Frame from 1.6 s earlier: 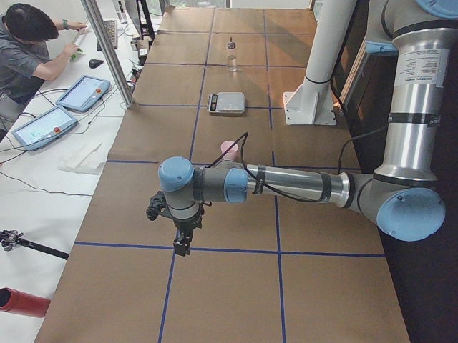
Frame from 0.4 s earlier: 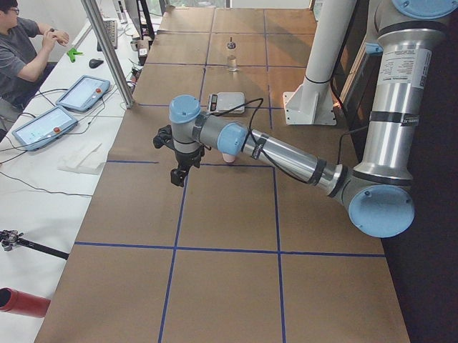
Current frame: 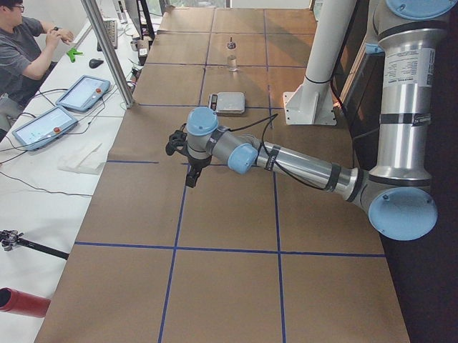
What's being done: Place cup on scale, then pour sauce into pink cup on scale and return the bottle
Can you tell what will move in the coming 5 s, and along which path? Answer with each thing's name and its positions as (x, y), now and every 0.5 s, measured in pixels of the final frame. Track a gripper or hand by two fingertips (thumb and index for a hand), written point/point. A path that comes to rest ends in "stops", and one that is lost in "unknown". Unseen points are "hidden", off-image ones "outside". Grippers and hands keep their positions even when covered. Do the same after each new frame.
pink cup: hidden hidden (229, 151) (229, 151) (229, 151) (228, 144) (226, 124) (224, 105) (224, 95) (228, 94) (228, 94)
hand on the left: (58, 34)/(62, 35) (81, 48)/(86, 50) (97, 59)/(104, 61) stops
hand on the right: (66, 40)/(71, 42) (80, 33)/(85, 32) (92, 27)/(97, 25) (98, 27)/(103, 25) (104, 27)/(110, 26) (107, 27)/(114, 26) (107, 27)/(113, 26) (107, 27)/(113, 26) (102, 27)/(108, 26) (92, 26)/(98, 24) (82, 28)/(89, 26)
robot's left gripper: (193, 184)/(204, 165) (204, 186)/(209, 167) (220, 164)/(222, 146) (227, 158)/(226, 141) (232, 163)/(231, 147) (233, 161)/(232, 152) (226, 142)/(226, 142) (221, 110)/(221, 109) (229, 97)/(229, 96) stops

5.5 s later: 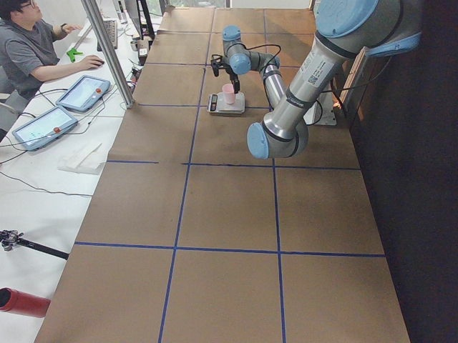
hand on the left: (97, 59)/(104, 61) (97, 59)/(104, 61) (97, 59)/(104, 61) (97, 59)/(104, 61) (97, 58)/(104, 61) (97, 58)/(103, 61) (87, 58)/(93, 61) (42, 56)/(50, 60) (27, 68)/(34, 71) (20, 83)/(26, 87) (15, 95)/(20, 100)
hand on the right: (72, 31)/(81, 28) (59, 51)/(65, 51) (56, 57)/(61, 57) (55, 61)/(60, 60) outside outside outside (37, 57)/(44, 59) (40, 57)/(47, 59) (45, 58)/(51, 59) (48, 58)/(55, 59)
robot's left gripper: (236, 93)/(233, 82) (228, 87)/(225, 73) (212, 95)/(211, 80) (196, 111)/(199, 95) (182, 147)/(192, 132) (178, 172)/(192, 158) (176, 176)/(190, 162) stops
robot's right gripper: outside outside (237, 8)/(238, 4) (240, 27)/(242, 22) (241, 42)/(243, 36) (237, 53)/(239, 46) (235, 59)/(235, 51) (232, 63)/(233, 54) stops

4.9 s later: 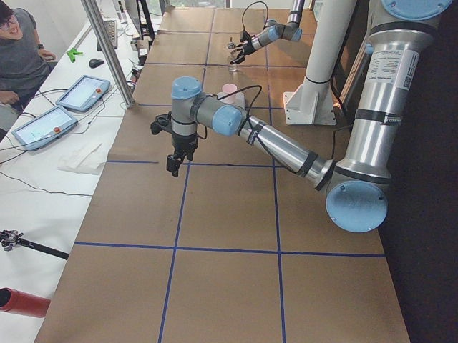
clear glass sauce bottle: (232, 56) (230, 55) (229, 55) (228, 53) (227, 53) (225, 52) (224, 53) (223, 53) stops
hand on the left: (14, 95)/(19, 99) (18, 97)/(22, 102) (21, 99)/(24, 105) stops
robot's left gripper: (176, 176)/(189, 161) (176, 175)/(189, 161) (175, 175)/(189, 160) (175, 176)/(189, 161) (172, 181)/(187, 166) (169, 189)/(184, 173) (169, 192)/(184, 176) (170, 193)/(184, 177) stops
robot's right gripper: (230, 64)/(230, 55) (228, 63)/(229, 53) (225, 62)/(225, 56) (224, 59)/(223, 52) (222, 57)/(219, 48) (220, 59)/(217, 48) (221, 59)/(218, 49) (219, 59)/(217, 51) (217, 56)/(214, 50) stops

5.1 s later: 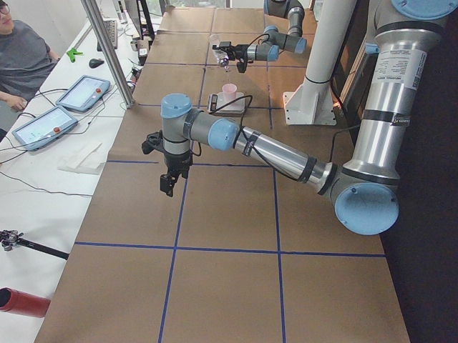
robot's left gripper: (171, 195)/(185, 179) (170, 194)/(184, 178) (169, 194)/(183, 177) (167, 193)/(182, 176) (167, 191)/(181, 175) (166, 188)/(181, 172) (166, 186)/(180, 170) stops
robot's right gripper: (215, 54)/(212, 48) (217, 61)/(214, 53) (220, 67)/(217, 57) (221, 68)/(218, 57) (219, 60)/(217, 51) (219, 55)/(219, 49) (222, 55)/(223, 50) stops

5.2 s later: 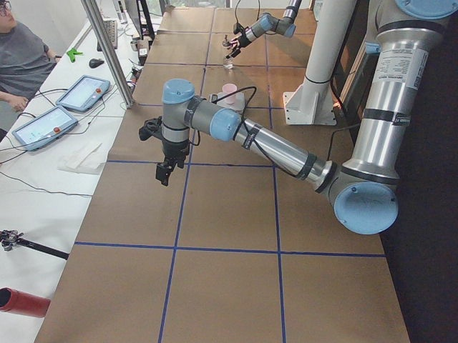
robot's left gripper: (165, 184)/(180, 168) (165, 184)/(180, 168) (165, 183)/(180, 167) (165, 183)/(180, 167) (167, 190)/(182, 174) (167, 230)/(181, 209) (183, 267)/(194, 242) (181, 259)/(193, 235) (183, 255)/(195, 232) (181, 253)/(193, 229) (176, 246)/(186, 222)
robot's right gripper: (226, 58)/(226, 50) (238, 57)/(237, 49) (244, 46)/(244, 38) (240, 20)/(238, 13) (236, 3)/outside (234, 2)/outside (234, 5)/(231, 1) (233, 5)/(231, 0) (232, 5)/(230, 0) (230, 4)/outside (226, 3)/outside

